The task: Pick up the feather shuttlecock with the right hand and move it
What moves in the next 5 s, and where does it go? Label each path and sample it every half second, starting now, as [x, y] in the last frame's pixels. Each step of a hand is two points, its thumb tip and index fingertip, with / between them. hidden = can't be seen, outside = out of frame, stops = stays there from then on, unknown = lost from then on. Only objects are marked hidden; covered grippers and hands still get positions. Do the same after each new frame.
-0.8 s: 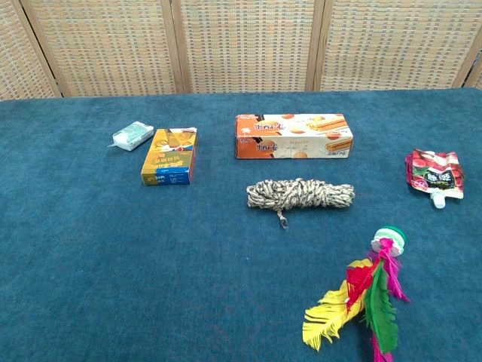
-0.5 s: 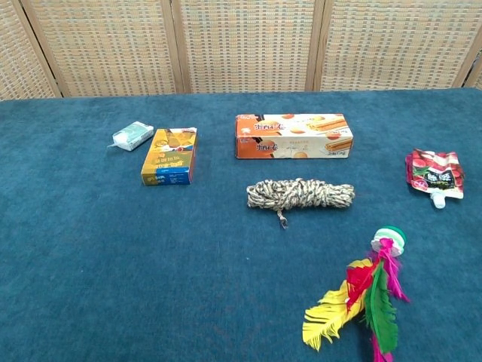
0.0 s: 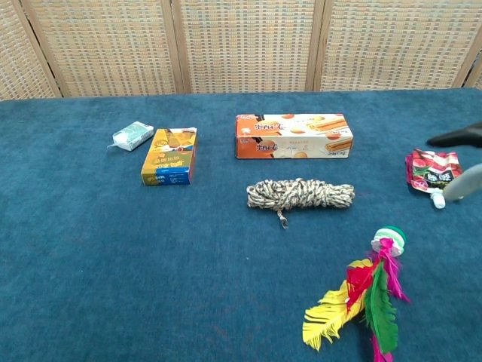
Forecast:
multicoloured feather shuttlecock: [368, 292] [368, 292] [368, 292] [366, 291] [365, 290] [371, 289] [372, 284] [349, 259] [319, 224] [322, 212] [324, 211]
right robot hand: [480, 245]/[446, 195] [427, 310]/[354, 270] [409, 327]/[339, 296] [389, 316]/[346, 297] [377, 303]/[352, 296] [376, 292]/[362, 290] [370, 278]/[363, 279] [344, 243]/[336, 245] [325, 205]/[310, 201] [339, 201]/[314, 186] outside

